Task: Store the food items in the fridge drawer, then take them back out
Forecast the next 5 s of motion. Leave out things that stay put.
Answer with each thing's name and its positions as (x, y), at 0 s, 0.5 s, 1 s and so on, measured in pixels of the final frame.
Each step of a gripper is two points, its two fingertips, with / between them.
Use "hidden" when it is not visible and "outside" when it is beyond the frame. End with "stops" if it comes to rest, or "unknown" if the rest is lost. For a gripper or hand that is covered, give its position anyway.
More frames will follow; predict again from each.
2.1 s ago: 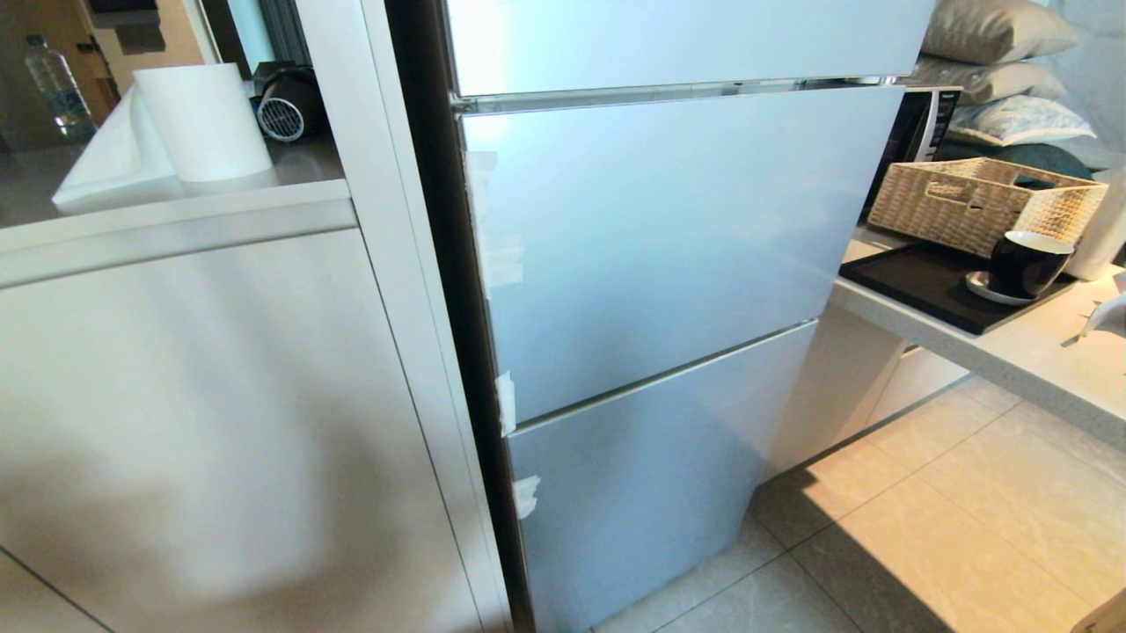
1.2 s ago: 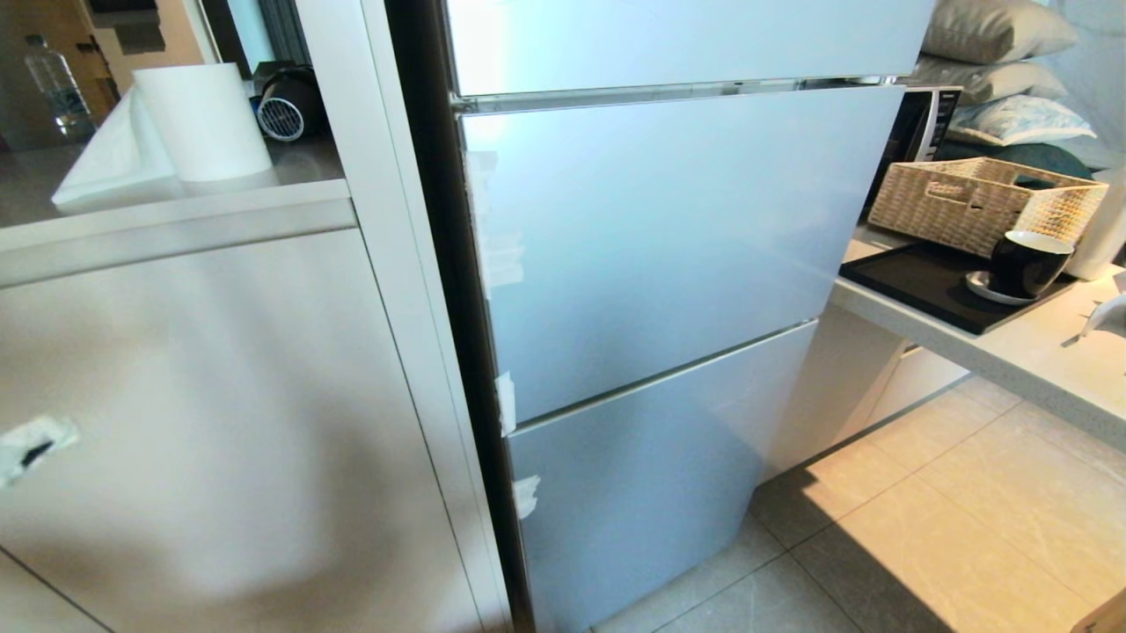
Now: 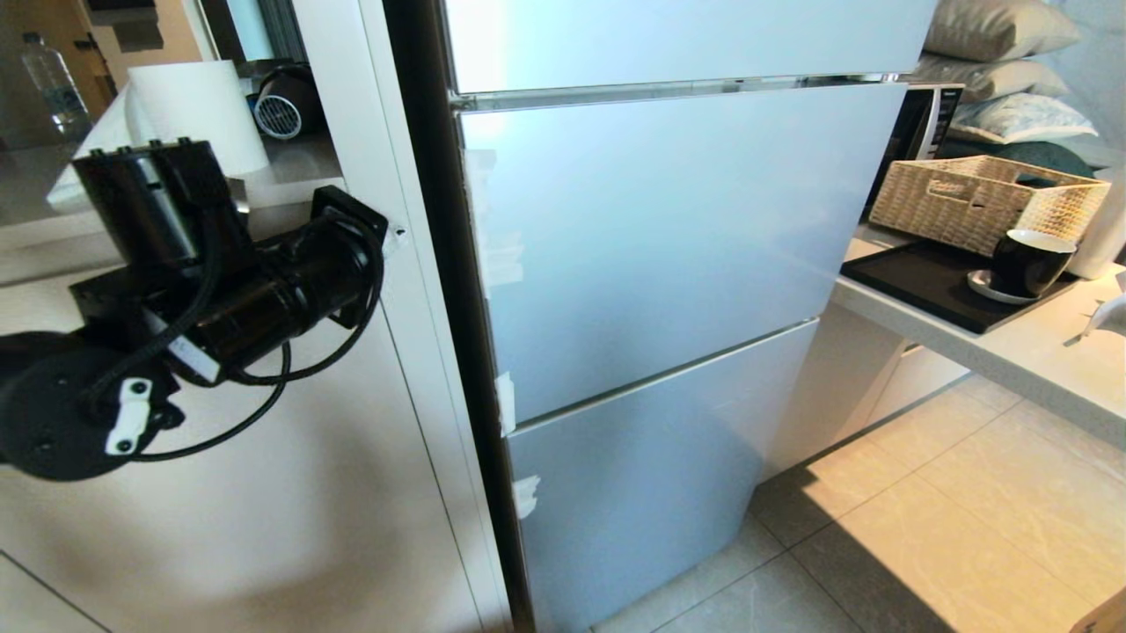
silver fridge door: (669, 239) (669, 239) (669, 239) (671, 239) (687, 247) (710, 260) (821, 275) (976, 292) (1007, 292) (1009, 287) (1010, 282)
robot's left gripper: (394, 224)/(395, 222) (433, 215)/(435, 212) (460, 223)/(461, 220) (482, 237)/(483, 235) (488, 252)/(490, 249) (516, 272)/(518, 269) (547, 374)/(549, 372) (329, 415)/(331, 414) (46, 442)/(49, 442) outside outside

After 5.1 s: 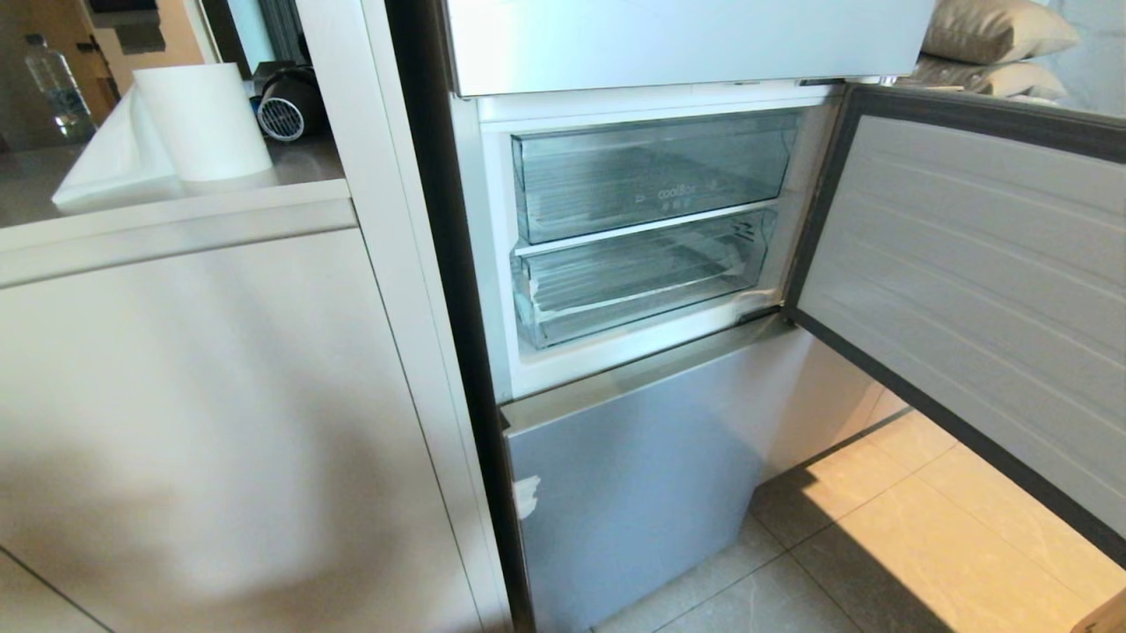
silver fridge door: (1010, 281) (1010, 288) (1010, 290) (1010, 290) (1010, 284) (1012, 272) (1012, 268) (1012, 267) (1009, 268) (1005, 269) (1082, 293)
clear plastic fridge drawer: (640, 276) (640, 276) (640, 276) (640, 276) (640, 276) (640, 276) (640, 276) (640, 276) (638, 276) (636, 276) (745, 282)
robot's right gripper: outside outside outside outside outside outside (1120, 499)/(1122, 499) outside outside outside outside

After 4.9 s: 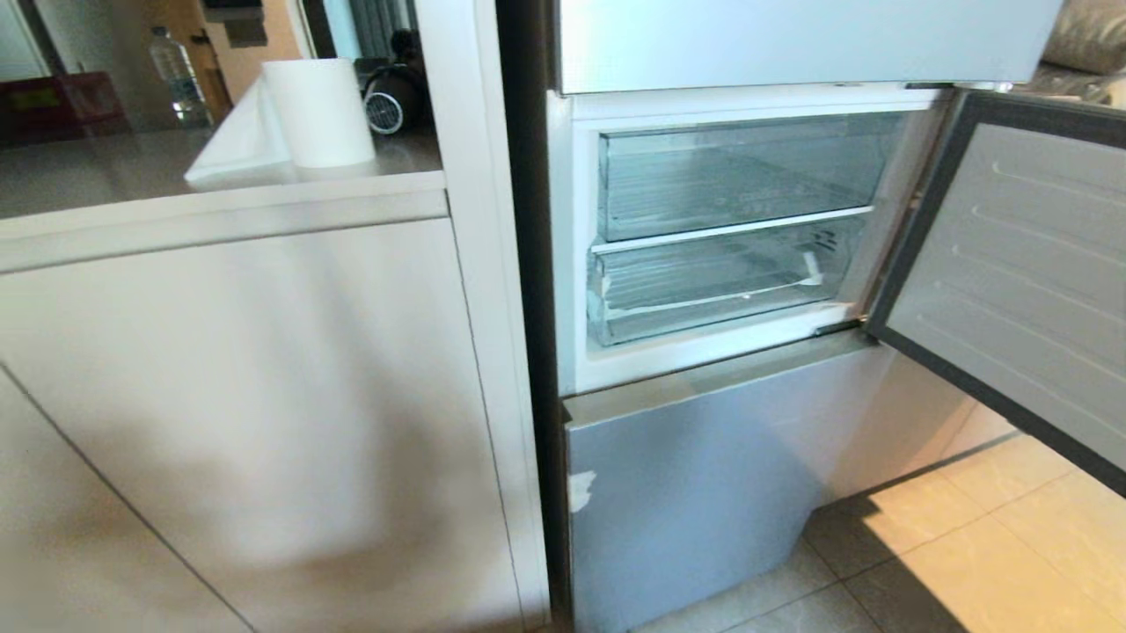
silver fridge door: (1077, 281) (1115, 366) hidden hidden hidden hidden hidden hidden hidden hidden hidden
clear plastic fridge drawer: (720, 278) (908, 307) (964, 318) (968, 318) (971, 318) (971, 318) stops
robot's right gripper: outside outside outside (919, 491)/(958, 481) (811, 368)/(870, 358) (801, 343)/(873, 337) (804, 314)/(882, 310) (799, 297)/(878, 293) (790, 293)/(866, 291) (792, 296)/(828, 294) (816, 304)/(820, 304)

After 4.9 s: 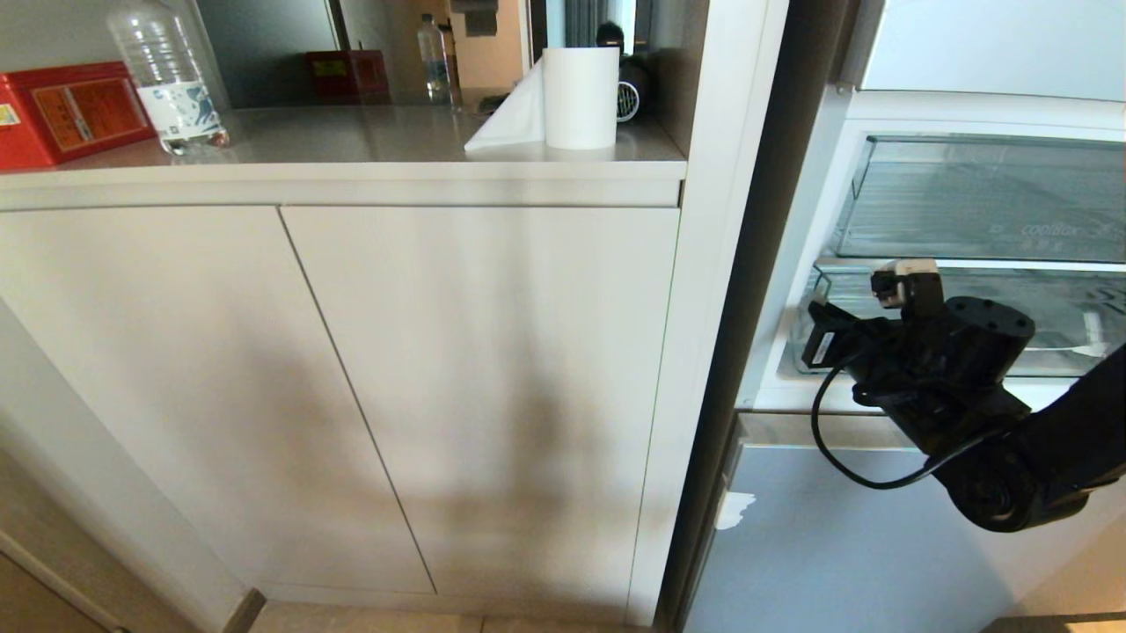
clear plastic fridge drawer: (976, 322) (989, 335) (999, 348) (999, 348) (998, 347) (997, 346) (996, 345) (1003, 355) (1011, 366) (1017, 375) (1019, 378)
robot's right gripper: (814, 302)/(818, 302) (846, 324)/(850, 324) (904, 357)/(953, 352) (1004, 369)/(1103, 366) (963, 309)/(1079, 305) (893, 319)/(997, 317) (887, 317)/(985, 318) (888, 298)/(987, 303) (887, 318)/(986, 322) (954, 304)/(1069, 310) (943, 318)/(1056, 324)

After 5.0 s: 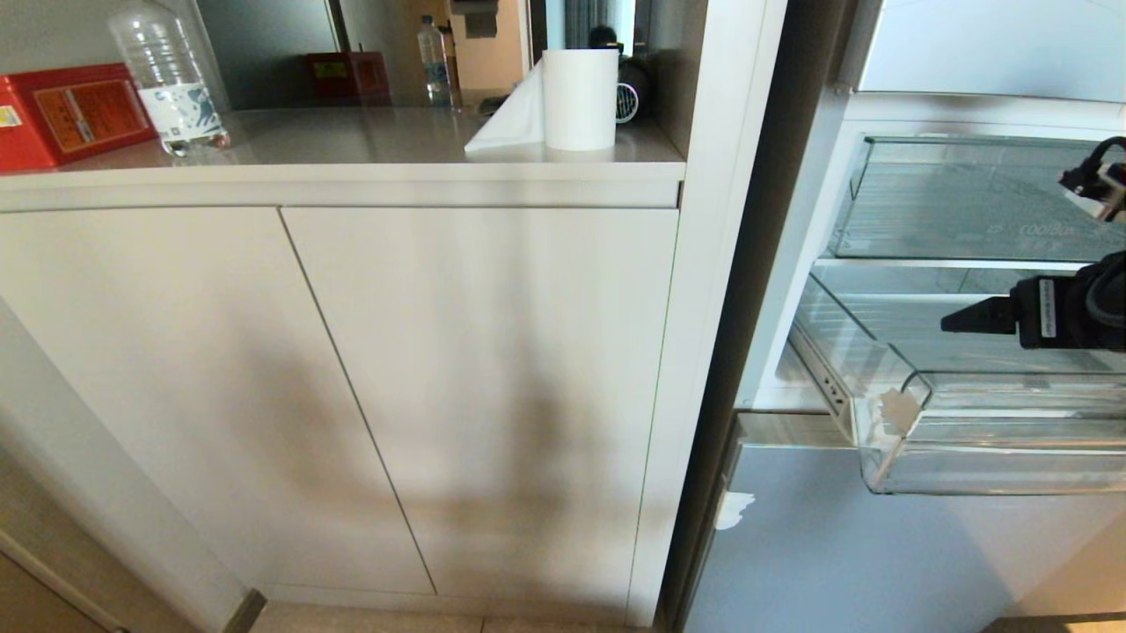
silver fridge door: hidden hidden hidden hidden hidden hidden hidden hidden hidden (1053, 276) (913, 254)
clear plastic fridge drawer: (1019, 378) (1024, 387) (1029, 396) (1029, 396) (1029, 397) (1029, 397) (1029, 397) (1021, 395) (890, 364) (757, 334) (584, 330)
robot's right gripper: (943, 318)/(1056, 324) (937, 353)/(1049, 357) (982, 363)/(1102, 369) (1037, 318)/outside outside outside outside outside outside stops

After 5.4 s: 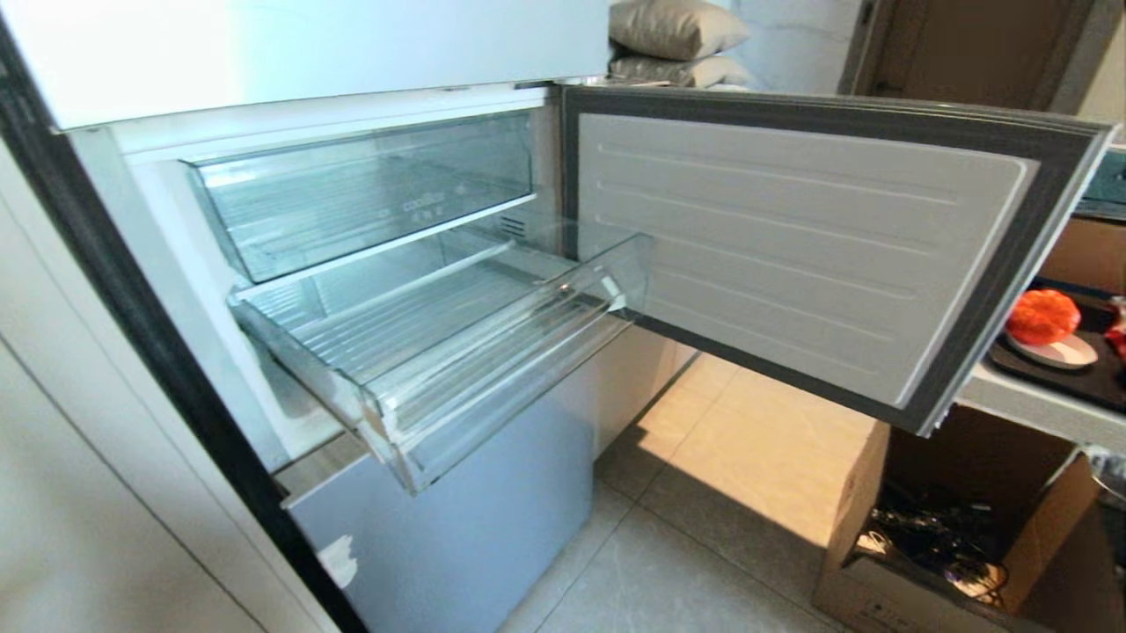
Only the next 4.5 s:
silver fridge door: (800, 236) (744, 232) (726, 230) stops
clear plastic fridge drawer: (445, 327) (402, 335) (387, 338) stops

